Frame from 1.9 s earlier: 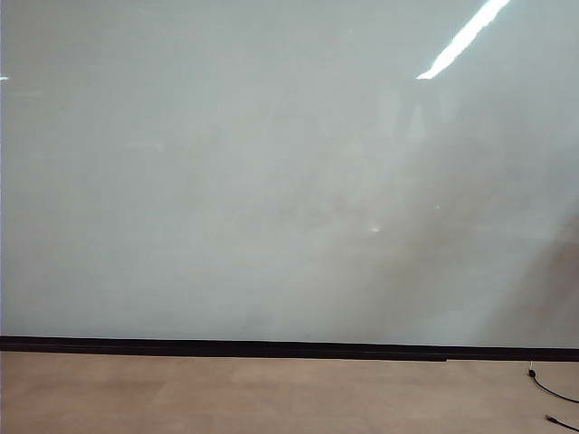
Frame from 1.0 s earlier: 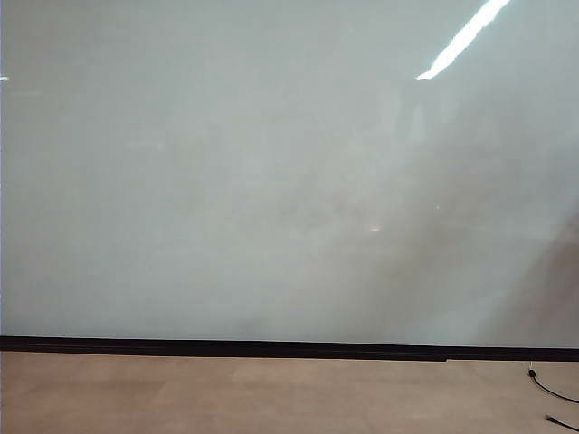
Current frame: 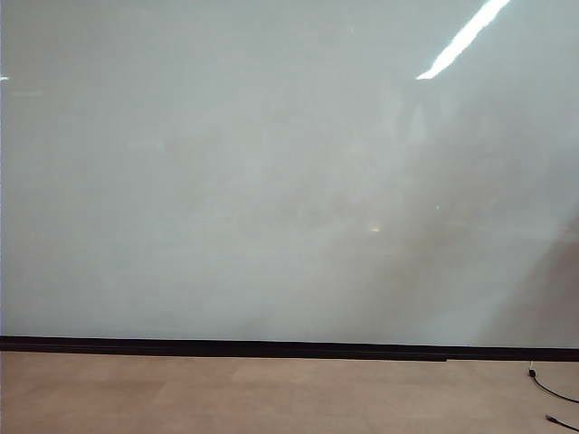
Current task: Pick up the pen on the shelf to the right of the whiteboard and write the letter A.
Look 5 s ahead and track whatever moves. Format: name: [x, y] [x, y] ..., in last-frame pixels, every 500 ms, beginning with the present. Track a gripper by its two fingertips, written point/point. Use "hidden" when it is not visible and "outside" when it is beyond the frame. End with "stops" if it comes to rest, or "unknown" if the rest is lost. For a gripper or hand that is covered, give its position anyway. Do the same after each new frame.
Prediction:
white marker pen with black tip: hidden hidden hidden hidden hidden hidden hidden [485, 108] [370, 113] [311, 130] [304, 124]
robot's right gripper: outside outside outside outside outside outside outside [503, 93]/[510, 94] [377, 89]/[382, 89] [315, 120]/[320, 119] [305, 110]/[310, 109]

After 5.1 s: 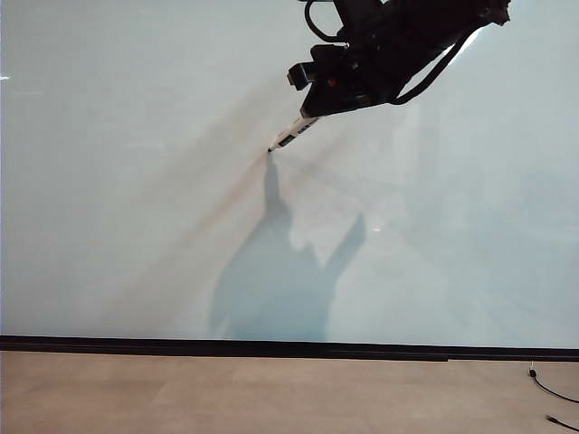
white marker pen with black tip: [304, 123] [304, 113] [320, 74] [323, 28] [305, 15] [337, 38] [341, 39] [349, 45] [354, 59] [364, 92] [379, 131]
robot's right gripper: [307, 110]/[312, 109] [308, 102]/[313, 101] [326, 62]/[331, 61] [351, 10]/[357, 9] [318, 4]/[324, 3] [341, 23]/[347, 25] [347, 30]/[353, 32] [356, 33]/[361, 35] [360, 44]/[366, 46] [371, 88]/[377, 89] [383, 122]/[390, 123]

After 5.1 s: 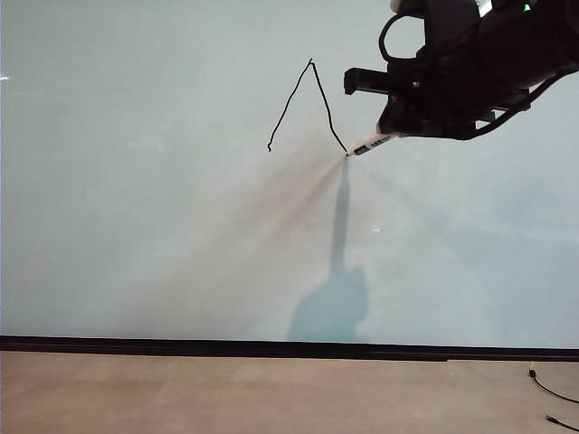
white marker pen with black tip: [381, 137] [339, 100] [319, 82] [325, 85] [330, 86] [333, 86] [344, 85] [355, 83] [355, 71] [331, 14] hidden
robot's right gripper: [385, 125]/[391, 126] [335, 81]/[341, 83] [318, 71]/[324, 72] [327, 75]/[333, 76] [333, 76]/[340, 76] [336, 77]/[342, 77] [350, 74]/[357, 75] [358, 71]/[365, 72] [356, 66]/[362, 67] outside outside

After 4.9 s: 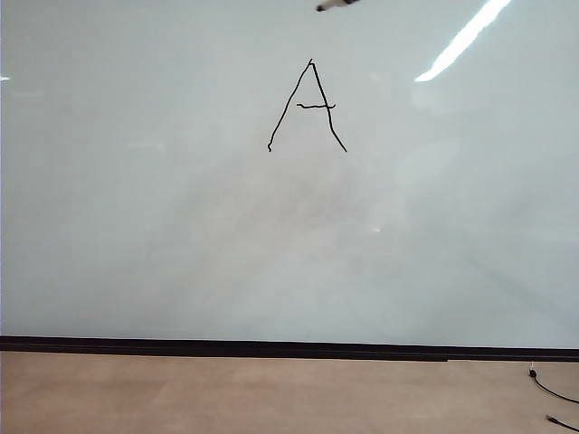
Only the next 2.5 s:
white marker pen with black tip: hidden hidden [470, 91] [516, 112] hidden hidden
robot's right gripper: outside outside outside [566, 68]/[572, 69] outside outside

